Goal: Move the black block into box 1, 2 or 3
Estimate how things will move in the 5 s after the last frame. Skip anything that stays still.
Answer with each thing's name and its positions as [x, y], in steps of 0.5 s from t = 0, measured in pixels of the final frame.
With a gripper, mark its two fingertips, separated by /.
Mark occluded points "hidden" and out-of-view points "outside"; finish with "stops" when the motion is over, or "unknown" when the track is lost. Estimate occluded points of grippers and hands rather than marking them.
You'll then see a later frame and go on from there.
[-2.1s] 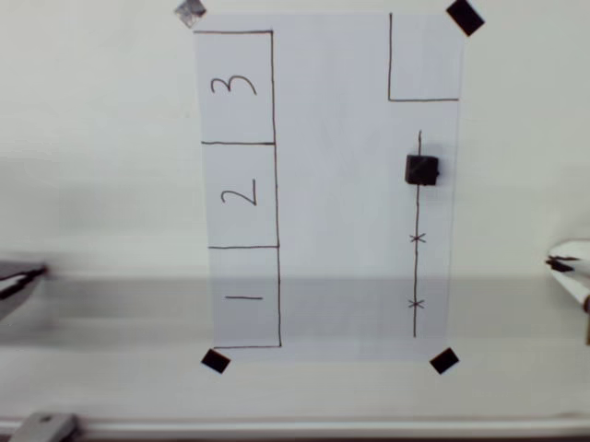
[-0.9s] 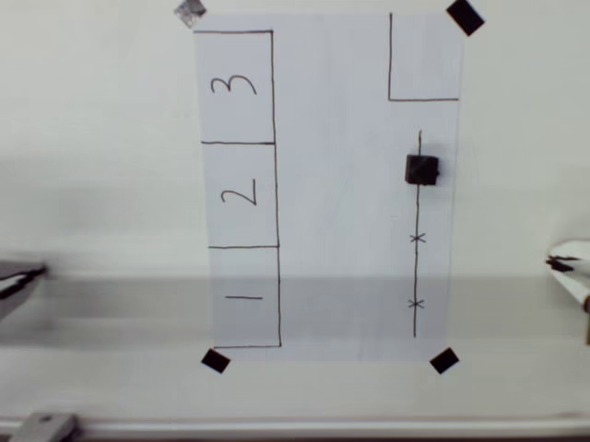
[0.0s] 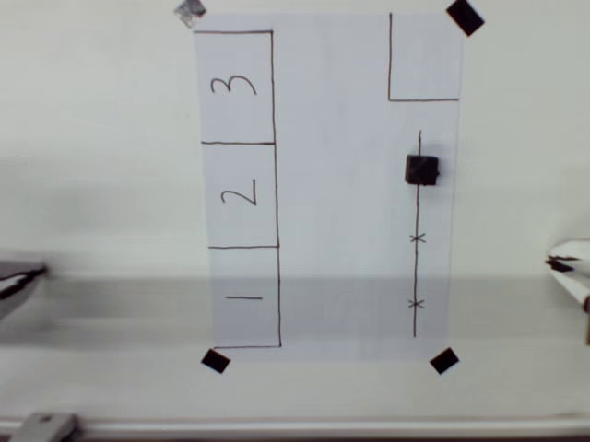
gripper: [550, 253]/[550, 253] [550, 253]/[550, 253] [550, 253]/[550, 253] [550, 253]/[550, 253] [550, 253]/[550, 253] [549, 256]/[549, 257] [551, 262]/[551, 264] [530, 254]/[529, 262] [495, 223]/[495, 237] [452, 194]/[452, 218] [439, 184]/[441, 215]

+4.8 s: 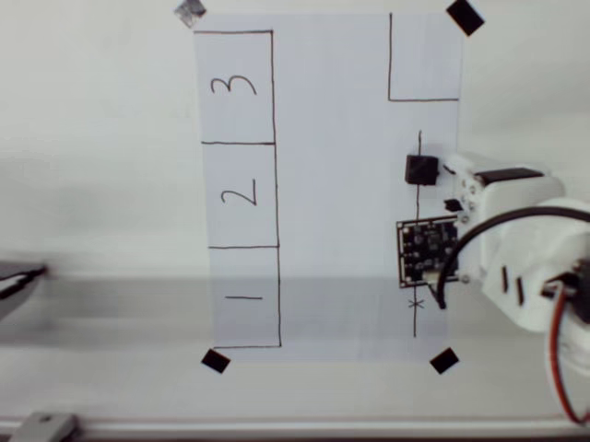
black block: [422, 170] [422, 170] [422, 170] [422, 170] [422, 170] [422, 170] [420, 181] [415, 187] [346, 168] [293, 143] [264, 110]
gripper: [444, 189]/[445, 216] [435, 181]/[438, 221] [430, 179]/[433, 227] [413, 184]/[417, 235] [421, 187]/[425, 237] [421, 186]/[426, 235] [417, 185]/[420, 213] [411, 188]/[412, 205] [350, 184]/[348, 202] [285, 136]/[281, 155] [251, 91]/[245, 110]

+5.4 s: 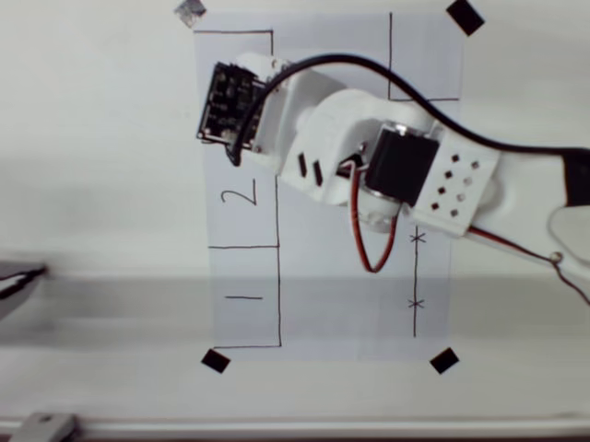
black block: [238, 82] [239, 83] [225, 71] stops
gripper: [235, 87]/[229, 106] [236, 87]/[231, 106] [233, 86]/[218, 135] [240, 111]/[220, 169] [265, 160]/[243, 228] [339, 246]/[323, 320] [426, 307]/[420, 383] [486, 317]/[485, 394] [487, 308]/[487, 380] [482, 279]/[481, 341] [533, 256]/[533, 295]

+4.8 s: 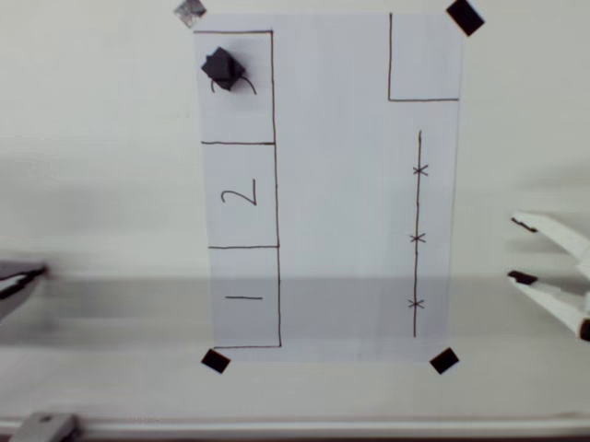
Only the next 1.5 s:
gripper: [504, 264]/[505, 312] [547, 255]/[545, 281] [549, 256]/[549, 256] [549, 256]/[549, 256]

